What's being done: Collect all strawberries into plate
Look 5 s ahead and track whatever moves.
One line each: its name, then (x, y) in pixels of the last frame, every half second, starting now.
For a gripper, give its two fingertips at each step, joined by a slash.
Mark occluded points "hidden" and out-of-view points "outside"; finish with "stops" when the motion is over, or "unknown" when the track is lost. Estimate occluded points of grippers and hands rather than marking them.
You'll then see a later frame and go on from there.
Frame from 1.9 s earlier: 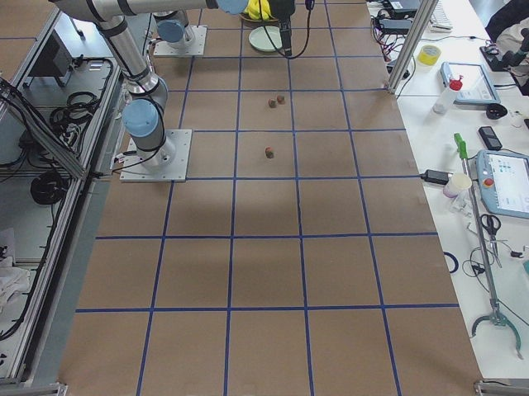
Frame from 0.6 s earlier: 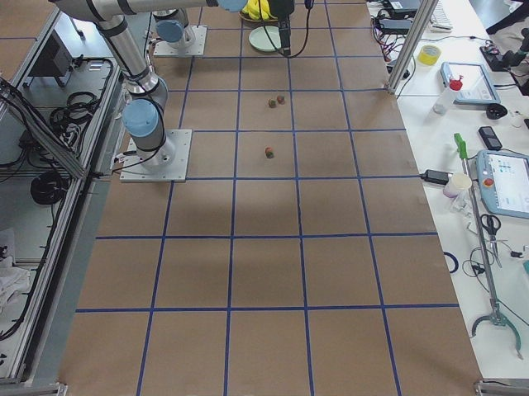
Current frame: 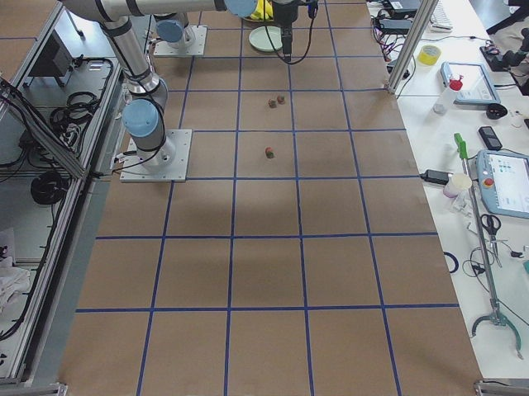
small red strawberry: (280, 99) (280, 99) (280, 99) (280, 99) (280, 99) (280, 99) (280, 99) (281, 94) (281, 81) (272, 74) (273, 74)
robot's right gripper: (288, 45)/(288, 61) (294, 54)/(294, 70) (295, 53)/(294, 69) (294, 60)/(292, 75) (288, 81)/(287, 95) (284, 90)/(283, 103) (281, 93)/(280, 105) (281, 96)/(281, 101) (281, 76)/(280, 81) (272, 69)/(271, 74) (275, 65)/(272, 78)

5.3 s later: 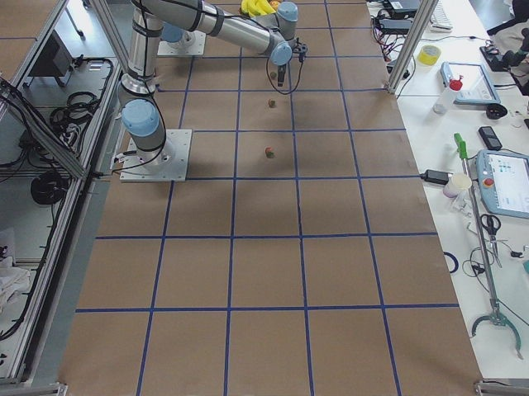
small red strawberry: (272, 103) (272, 103) (272, 103) (274, 102) hidden hidden hidden hidden hidden hidden (264, 71)
robot's right gripper: (281, 73)/(280, 86) (276, 96)/(276, 109) (272, 104)/(271, 112) (276, 100)/(275, 105) (274, 78)/(272, 83) (272, 72)/(269, 79) (276, 70)/(272, 81) (284, 83)/(282, 95) (287, 111)/(287, 122) (277, 134)/(277, 146) (272, 140)/(271, 153)

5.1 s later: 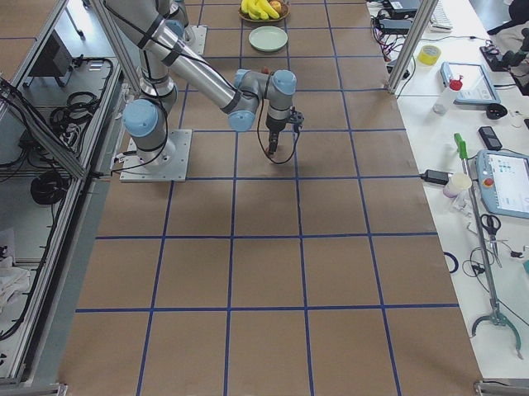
small red strawberry: (269, 153) (269, 153) (271, 146) (274, 134) (275, 127) hidden hidden hidden (252, 73) stops
robot's right gripper: (272, 140)/(271, 153) (271, 141)/(270, 156) (270, 147)/(269, 155) (274, 141)/(273, 147) (276, 110)/(274, 116) (271, 81)/(269, 87) (269, 69)/(267, 75) (271, 64)/(266, 77) (274, 54)/(269, 69) (283, 36)/(278, 52) (282, 28)/(280, 44)

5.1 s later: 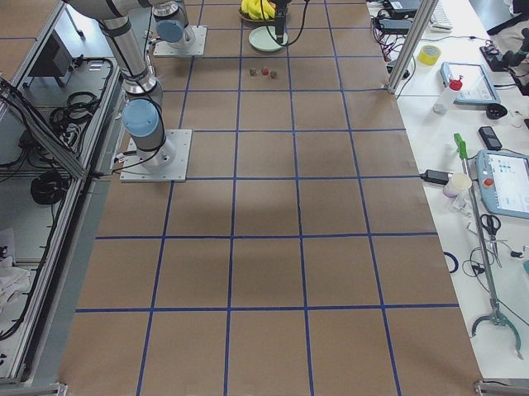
robot's left gripper: outside outside outside/(273, 0) outside/(272, 7) (271, 15)/(272, 25) (269, 35)/(269, 46) (273, 46)/(271, 56) (268, 57)/(265, 66) (268, 64)/(265, 72) (266, 71)/(265, 75) (268, 70)/(268, 73)
robot's right gripper: (282, 27)/(280, 43) (294, 34)/(292, 48) stops

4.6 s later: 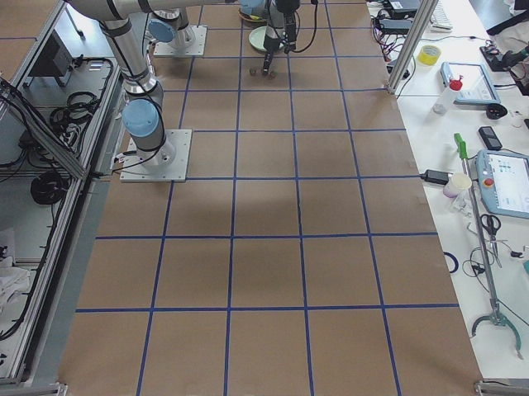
small red strawberry: (264, 71) (271, 61) (278, 51) (280, 43) (277, 37) (274, 31) (268, 31) (258, 37) stops
robot's left gripper: (266, 72)/(265, 75) (269, 69)/(268, 73) (277, 59)/(276, 62) (286, 34)/(286, 37) (274, 23)/(274, 26) (270, 27)/(271, 30) (273, 29)/(274, 33) (282, 22)/(285, 30) (287, 36)/(290, 45) (283, 55)/(281, 63) (278, 63)/(272, 71)

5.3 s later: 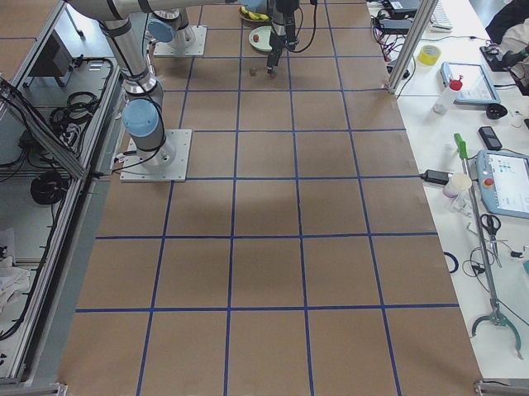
small red strawberry: (274, 74) (274, 72) (275, 70) (279, 59) (280, 42) (271, 34) (269, 39) (266, 44) hidden hidden hidden
robot's left gripper: (275, 67)/(270, 74) (272, 71)/(268, 76) (273, 72)/(271, 75) (280, 63)/(279, 65) (282, 37)/(282, 39) (270, 28)/(271, 30) (266, 29)/(268, 33) (269, 27)/(271, 35) (264, 40)/(266, 50) (262, 51)/(260, 62) (258, 61)/(256, 71)

